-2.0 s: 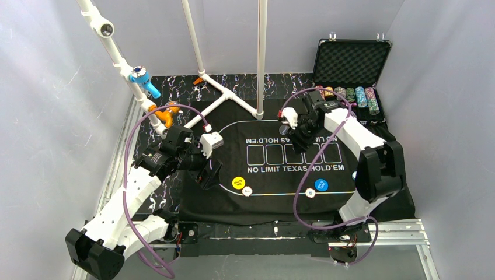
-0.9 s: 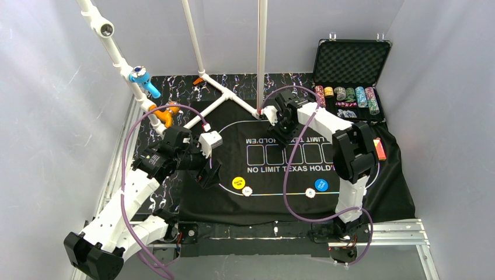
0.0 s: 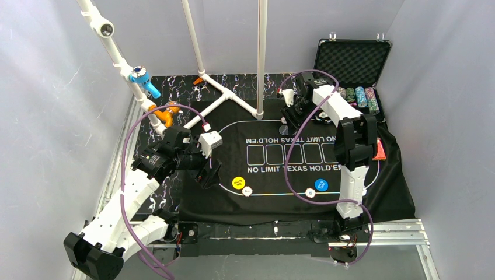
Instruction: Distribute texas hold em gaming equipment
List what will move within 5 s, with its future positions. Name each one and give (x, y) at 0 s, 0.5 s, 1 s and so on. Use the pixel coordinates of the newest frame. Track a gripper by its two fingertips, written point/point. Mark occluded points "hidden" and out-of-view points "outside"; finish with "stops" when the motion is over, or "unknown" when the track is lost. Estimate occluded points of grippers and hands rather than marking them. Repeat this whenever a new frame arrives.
right gripper: (291, 131)/(299, 127) (290, 127)/(298, 123) (289, 124)/(298, 119) (328, 139)/(337, 132) (358, 176)/(367, 171) (359, 189)/(368, 183) (358, 191)/(367, 186) (358, 193)/(367, 187) (359, 193)/(366, 186) (359, 188)/(367, 183) (343, 184)/(351, 180)

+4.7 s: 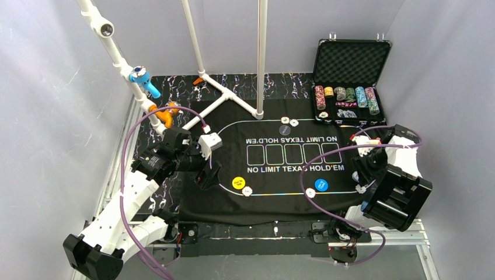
white poker chip: (360, 188) hidden hidden hidden hidden (299, 195) stops
right gripper: (360, 186)/(367, 182) (333, 183)/(341, 179) (311, 187)/(319, 184) (299, 195)/(308, 192) (301, 189)/(310, 186) (312, 170)/(322, 167) (338, 180)/(348, 175) (358, 190)/(367, 184) (358, 191)/(367, 185) (358, 192)/(366, 186) (355, 185)/(362, 180)

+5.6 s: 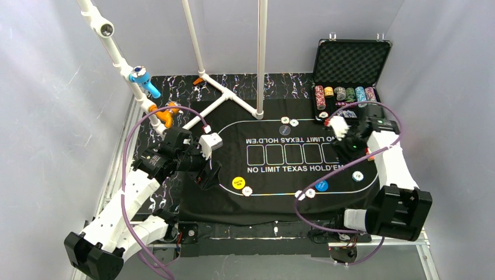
left gripper: (205, 190)/(218, 183) (197, 185)/(209, 178) (193, 178)/(206, 168) (190, 173)/(204, 162) (187, 168)/(202, 157) (187, 166)/(202, 155) (194, 172)/(208, 163) (201, 178)/(214, 171) (207, 183)/(218, 176) stops
right gripper: (343, 165)/(351, 161) (279, 172)/(287, 170) (251, 185)/(260, 184) (242, 190)/(251, 189) (235, 194)/(244, 193) (239, 195)/(248, 194) (282, 188)/(292, 185) (326, 182)/(335, 177) (356, 178)/(365, 172) (355, 179)/(364, 174) (355, 180)/(362, 175)

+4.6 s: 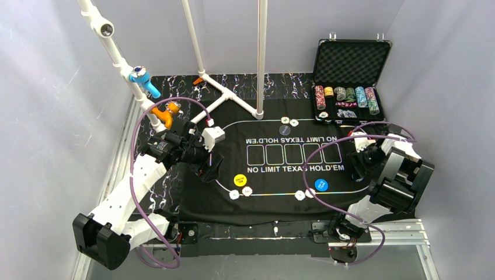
light blue poker chip: (357, 176) hidden hidden hidden hidden (281, 160) stops
right gripper: (355, 179)/(364, 174) (355, 180)/(362, 175) (356, 177)/(363, 172) (325, 171)/(333, 166) (291, 165)/(299, 160) (293, 160)/(301, 155) (334, 160)/(343, 155) (354, 175)/(363, 170) stops

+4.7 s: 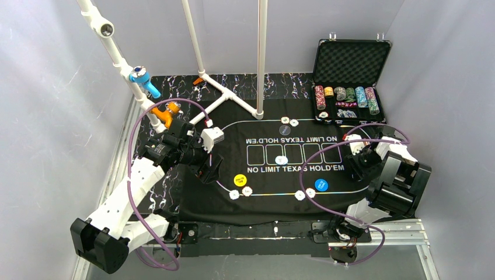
light blue poker chip: hidden hidden (355, 178) hidden hidden (362, 173) (334, 154) (302, 130) (286, 121) (275, 122) (272, 123)
right gripper: (354, 181)/(361, 176) (356, 176)/(364, 171) (355, 177)/(364, 172) (354, 181)/(362, 176) (356, 181)/(363, 176) (359, 176)/(366, 171) (332, 155)/(339, 151) (300, 132)/(307, 127) (284, 122)/(291, 118) (274, 122)/(282, 118) (273, 131)/(282, 126)

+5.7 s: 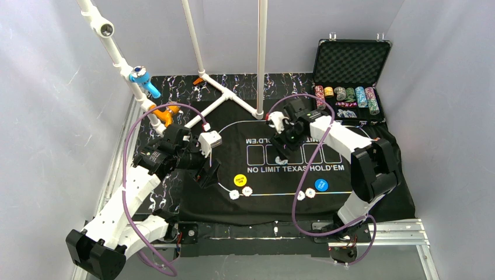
light blue poker chip: (281, 160) (281, 160) (281, 160) (281, 159) hidden hidden hidden hidden hidden hidden (335, 193)
right gripper: (278, 159)/(288, 153) (278, 163)/(287, 158) (277, 164)/(286, 158) (278, 163)/(285, 158) (282, 165)/(289, 161) (289, 174)/(297, 171) (289, 184)/(298, 181) (289, 193)/(298, 190) (318, 188)/(326, 184) (326, 193)/(333, 188) (330, 196)/(337, 191)

